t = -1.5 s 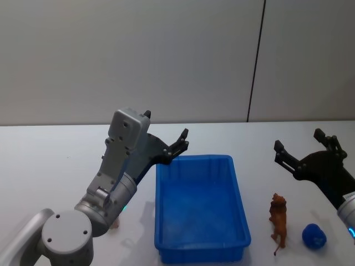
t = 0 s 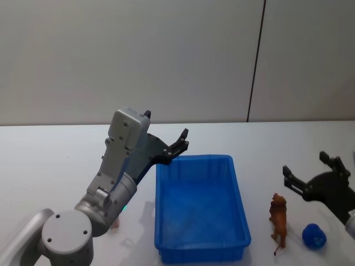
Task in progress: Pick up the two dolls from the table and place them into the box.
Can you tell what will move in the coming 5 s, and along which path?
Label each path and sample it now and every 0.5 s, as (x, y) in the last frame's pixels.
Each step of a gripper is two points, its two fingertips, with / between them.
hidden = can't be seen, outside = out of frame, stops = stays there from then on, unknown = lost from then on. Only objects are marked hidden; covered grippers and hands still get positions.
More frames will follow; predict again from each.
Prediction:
blue rubber duck: (314, 237) (314, 237) (314, 237) (314, 237) (313, 237) (298, 218) (281, 195) (258, 177) (216, 179) (196, 183) (180, 202)
right gripper: (285, 167)/(322, 152) (289, 190)/(324, 175) (293, 214)/(325, 198) (296, 238)/(327, 221) (298, 237)/(318, 225) (285, 218)/(303, 209) (268, 195)/(286, 188) (246, 178)/(263, 170) (202, 184)/(218, 167) (202, 184)/(225, 155) (222, 185)/(249, 158)

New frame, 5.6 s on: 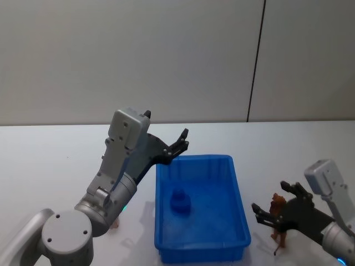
blue rubber duck: (180, 201) (180, 201) (180, 201) (180, 201) (180, 201) (180, 200) (179, 199) (176, 198) stops
brown toy lion: (278, 220) (278, 220) (278, 219) (274, 212) (267, 193) (233, 191) (200, 188) (190, 190) stops
left gripper: (148, 111)/(186, 130) (148, 111)/(186, 130) (148, 111)/(186, 130) (148, 111)/(186, 130) (148, 111)/(186, 130) (148, 111)/(186, 130) (148, 111)/(186, 130) (148, 111)/(186, 130) (148, 111)/(186, 130) (136, 124)/(175, 141) (115, 146)/(155, 161)
right gripper: (253, 205)/(282, 183) (261, 223)/(290, 202) (262, 229)/(284, 212) (267, 218)/(281, 206) (264, 198)/(276, 185) (237, 187)/(253, 170) (210, 175)/(231, 155) (209, 169)/(236, 144) (237, 171)/(266, 147) (253, 174)/(282, 151) (259, 176)/(288, 153)

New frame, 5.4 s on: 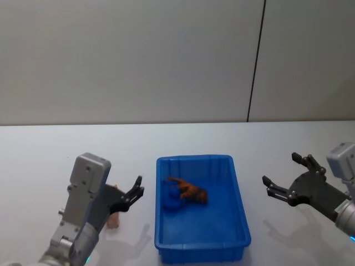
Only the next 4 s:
pink toy pig: (112, 207) (112, 207) (112, 207) (111, 206) (111, 205) (115, 197) (140, 165) (169, 168) (176, 166)
left gripper: (99, 163)/(140, 177) (97, 179)/(138, 192) (96, 194)/(135, 208) (95, 202)/(127, 212) (101, 206)/(119, 211) (106, 201)/(121, 206) (130, 170)/(145, 177) (161, 144)/(185, 159) (170, 132)/(203, 154)

